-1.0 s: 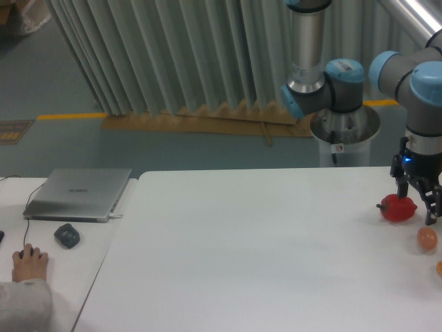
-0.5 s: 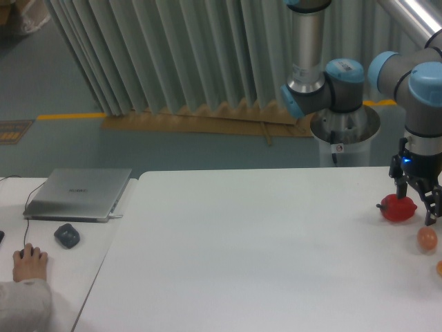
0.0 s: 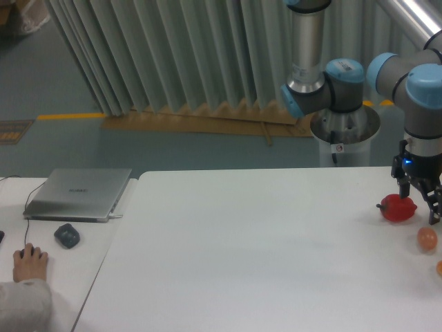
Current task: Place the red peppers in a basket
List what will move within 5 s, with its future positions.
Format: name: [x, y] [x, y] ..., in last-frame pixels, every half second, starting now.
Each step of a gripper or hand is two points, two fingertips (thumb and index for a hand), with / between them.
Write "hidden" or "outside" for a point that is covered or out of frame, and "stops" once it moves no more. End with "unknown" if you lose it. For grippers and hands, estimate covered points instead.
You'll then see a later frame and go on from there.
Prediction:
human hand: [14, 270]/[17, 252] [14, 270]/[17, 252] [1, 253]/[3, 239] outside outside outside outside outside [21, 273]/[28, 249] [16, 261]/[11, 245] [14, 263]/[11, 246]
gripper: [435, 220]/[406, 196] [434, 220]/[405, 196] [434, 219]/[404, 196] [434, 219]/[404, 196] [416, 220]/[391, 195] [410, 219]/[391, 191] [413, 212]/[398, 183] [395, 225]/[381, 197] [398, 221]/[385, 192] [400, 214]/[392, 199] [409, 205]/[401, 191]

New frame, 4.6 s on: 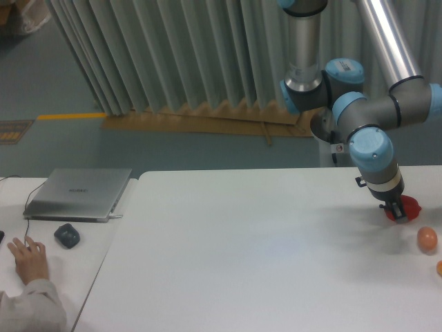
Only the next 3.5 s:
human hand: [16, 260]/[9, 244] [14, 263]/[11, 246] [12, 266]/[13, 247] [10, 269]/[15, 249] [9, 271]/[12, 253] [11, 268]/[17, 246] [10, 269]/[14, 251] [10, 269]/[15, 250]
gripper: [399, 214]/[392, 199] [411, 205]/[402, 191] [439, 204]/[426, 190] outside outside outside outside outside

